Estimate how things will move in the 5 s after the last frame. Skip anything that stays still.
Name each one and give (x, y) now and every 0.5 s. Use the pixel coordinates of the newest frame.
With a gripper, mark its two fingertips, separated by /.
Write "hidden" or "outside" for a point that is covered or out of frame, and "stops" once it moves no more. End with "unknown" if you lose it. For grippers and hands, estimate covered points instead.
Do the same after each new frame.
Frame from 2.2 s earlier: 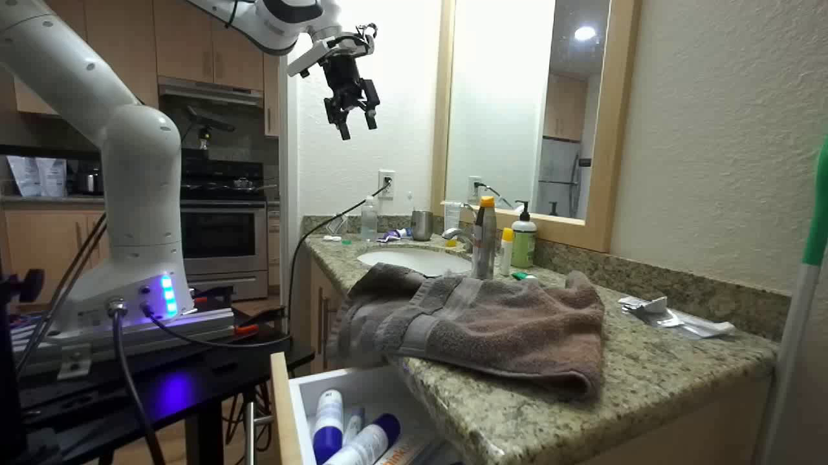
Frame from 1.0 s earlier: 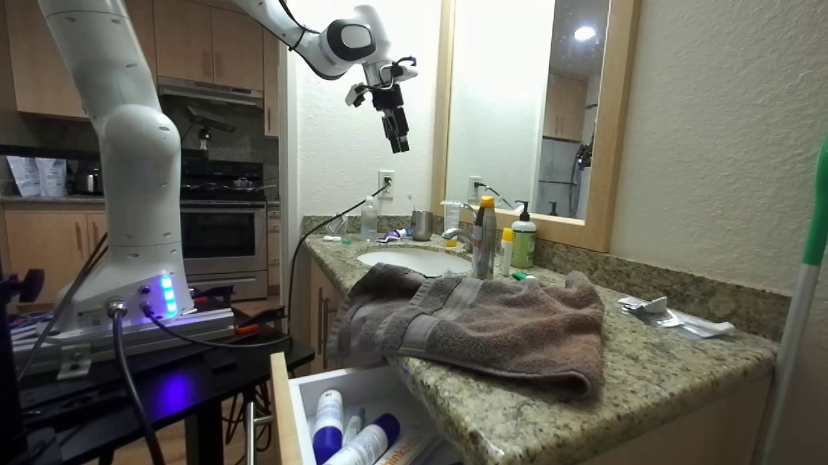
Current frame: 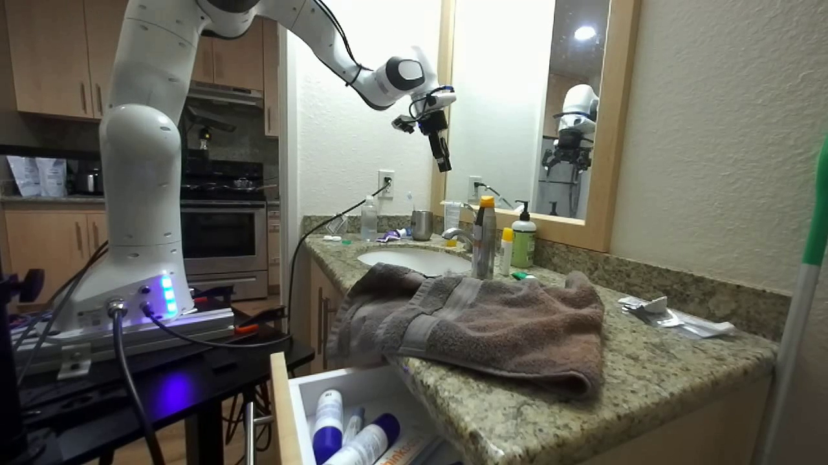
gripper: (445, 171)/(448, 171) (440, 185)/(446, 185) (443, 190)/(452, 188) (448, 197)/(465, 193) (449, 198)/(465, 193) (451, 205)/(468, 200) (449, 208)/(467, 204) (439, 214)/(459, 217) (433, 220)/(453, 229) (455, 200)/(476, 201) (451, 202)/(470, 203)

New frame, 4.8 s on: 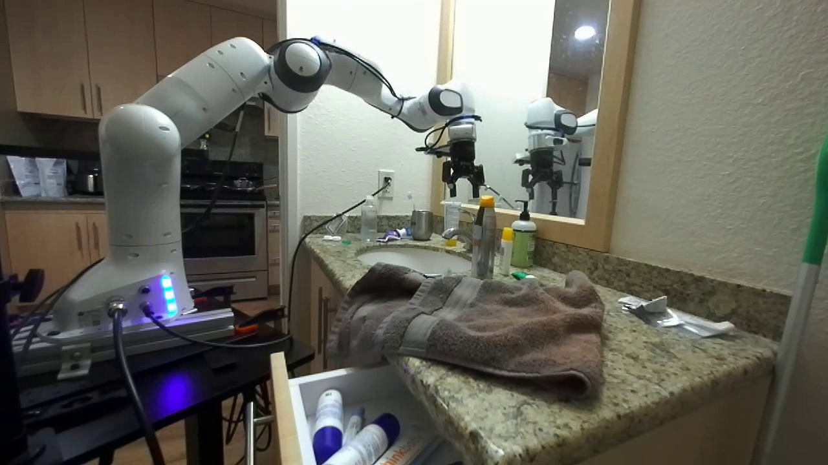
gripper: (455, 198)/(475, 198) (448, 203)/(465, 205) (444, 206)/(462, 209) (446, 206)/(464, 209) (459, 224)/(478, 226) (454, 207)/(469, 208) (445, 202)/(458, 204) (453, 210)/(469, 211) stops

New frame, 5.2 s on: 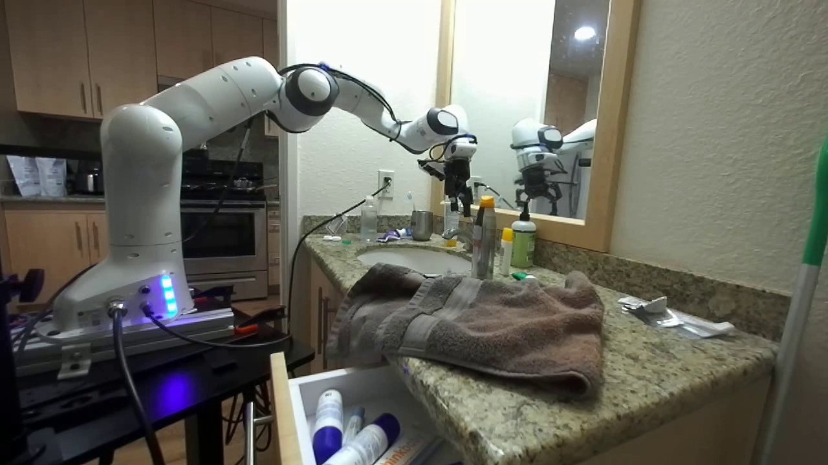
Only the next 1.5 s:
gripper: (456, 211)/(466, 217) (453, 213)/(462, 220) (449, 212)/(458, 222) (466, 198)/(477, 200)

